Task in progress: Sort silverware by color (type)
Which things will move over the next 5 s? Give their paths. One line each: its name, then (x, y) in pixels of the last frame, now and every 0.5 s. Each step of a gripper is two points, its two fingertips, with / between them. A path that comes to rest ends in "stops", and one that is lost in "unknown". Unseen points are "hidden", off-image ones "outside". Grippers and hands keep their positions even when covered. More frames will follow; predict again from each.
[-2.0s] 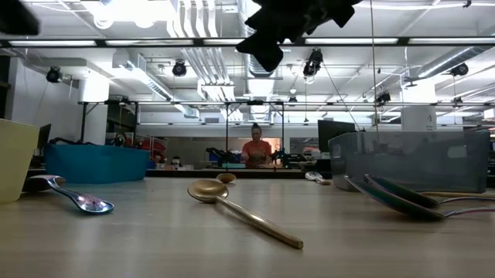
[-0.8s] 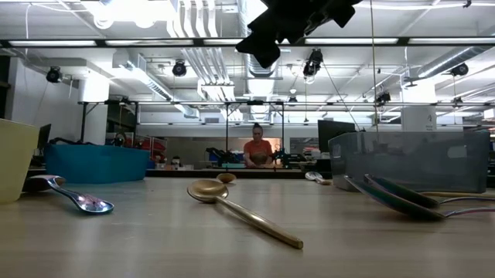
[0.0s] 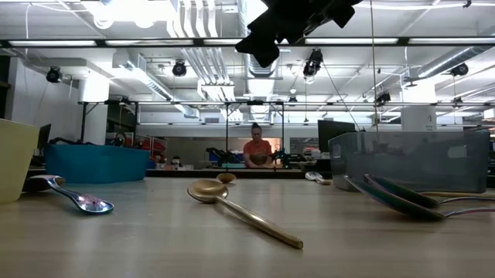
robot's left gripper: outside outside outside outside outside (83, 68)/(79, 66) (150, 78)/(150, 78) (184, 64)/(184, 64) (175, 75)/(175, 75) (184, 78)/(184, 78) (194, 88)/(195, 88)
robot's right gripper: (248, 29)/(238, 46) (248, 29)/(238, 46) (248, 29)/(238, 46) (248, 29)/(238, 46) (249, 29)/(238, 47) (251, 39)/(243, 57) (244, 77)/(250, 87) (251, 91)/(262, 100) (287, 119)/(299, 124) (332, 120)/(346, 124) (362, 88)/(371, 97)

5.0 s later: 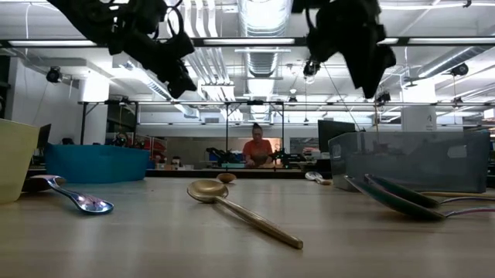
gold spoon: (428, 193) (428, 193) (428, 193) (428, 193) (428, 193) (428, 193) (428, 193) (428, 193) (427, 187) (402, 154) (343, 95)
robot's right gripper: (362, 88)/(371, 97) (478, 93)/(458, 102) (460, 179)/(456, 178) (458, 196)/(456, 195) (452, 199)/(448, 196) (454, 202)/(446, 197) (451, 187)/(445, 185) (444, 206)/(439, 202) (442, 203)/(441, 203) (424, 165)/(424, 165) (316, 92)/(317, 92)

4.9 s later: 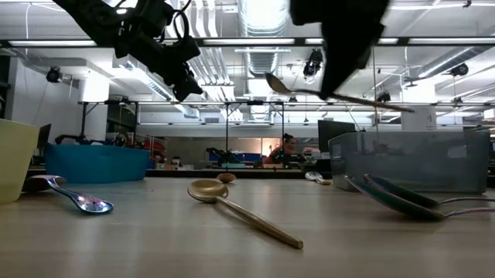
gold spoon: (336, 95) (374, 95) (391, 111) (402, 130) (408, 148) (414, 173) (415, 178) (415, 179) (415, 180) stops
robot's right gripper: (323, 98)/(323, 98) (370, 98)/(370, 98) (380, 102)/(380, 102) (396, 135)/(396, 135) (400, 150)/(400, 149) (412, 176)/(412, 176) (415, 179)/(415, 179) (416, 178)/(413, 178) (418, 177)/(414, 176) (406, 155)/(403, 154) (334, 104)/(334, 103)

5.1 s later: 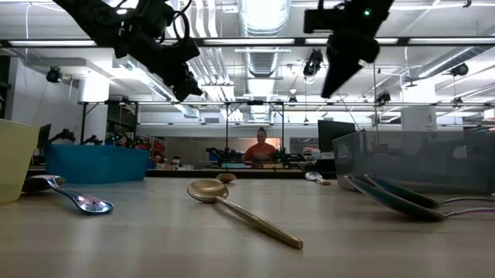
robot's left gripper: (200, 93)/(200, 93) (191, 113)/(191, 113) (167, 134)/(167, 134) (190, 103)/(190, 103) (184, 89)/(184, 89) (191, 84)/(191, 83) (205, 86)/(205, 85) (217, 79)/(217, 79) (221, 60)/(221, 59) (225, 25)/(225, 24) (224, 24)/(224, 23)
robot's right gripper: (323, 98)/(323, 98) (281, 70)/(283, 69) (284, 75)/(286, 74) (291, 89)/(292, 88) (308, 114)/(308, 111) (298, 95)/(299, 93) (283, 72)/(283, 71) (340, 20)/(337, 27) (481, 69)/(472, 76) (478, 142)/(471, 144) (461, 143)/(455, 145)

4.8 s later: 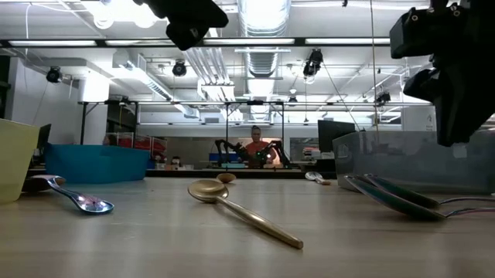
iridescent spoon: (442, 197) (442, 197) (442, 197) (442, 197) (442, 197) (443, 197) (438, 197) (431, 196) stops
robot's right gripper: (459, 143)/(452, 144) (445, 138)/(439, 139) (439, 128)/(426, 132) (426, 148)/(412, 150) (446, 167)/(428, 165) (471, 198)/(452, 192) (470, 218)/(454, 212) (446, 189)/(446, 189) (433, 169)/(429, 169) (466, 217)/(442, 207) (459, 225)/(457, 224)

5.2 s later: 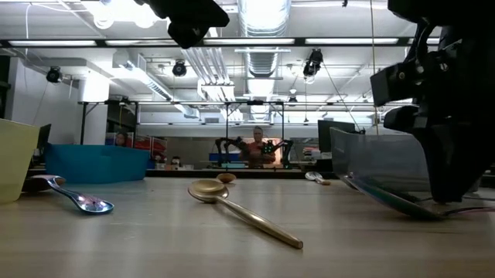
iridescent spoon: (428, 196) (374, 105) (300, 47) (246, 39) (230, 37) (229, 28) (228, 23) (233, 15) (245, 10) (247, 20) (247, 35)
robot's left gripper: (225, 23)/(225, 22) (229, 20)/(229, 19) (237, 21)/(236, 20) (233, 49)/(235, 41) (237, 55)/(242, 50) (241, 55)/(241, 55) (242, 39)/(242, 39) (244, 31)/(244, 30) (236, 31)/(242, 28) (225, 23)/(233, 20) (226, 12)/(234, 7)
robot's right gripper: (453, 203)/(452, 203) (398, 116)/(397, 116) (273, 24)/(273, 24) (233, 28)/(233, 28) (226, 17)/(226, 17) (225, 19)/(227, 21) (217, 4)/(220, 8) outside outside (250, 17)/(251, 17) (246, 34)/(246, 34)

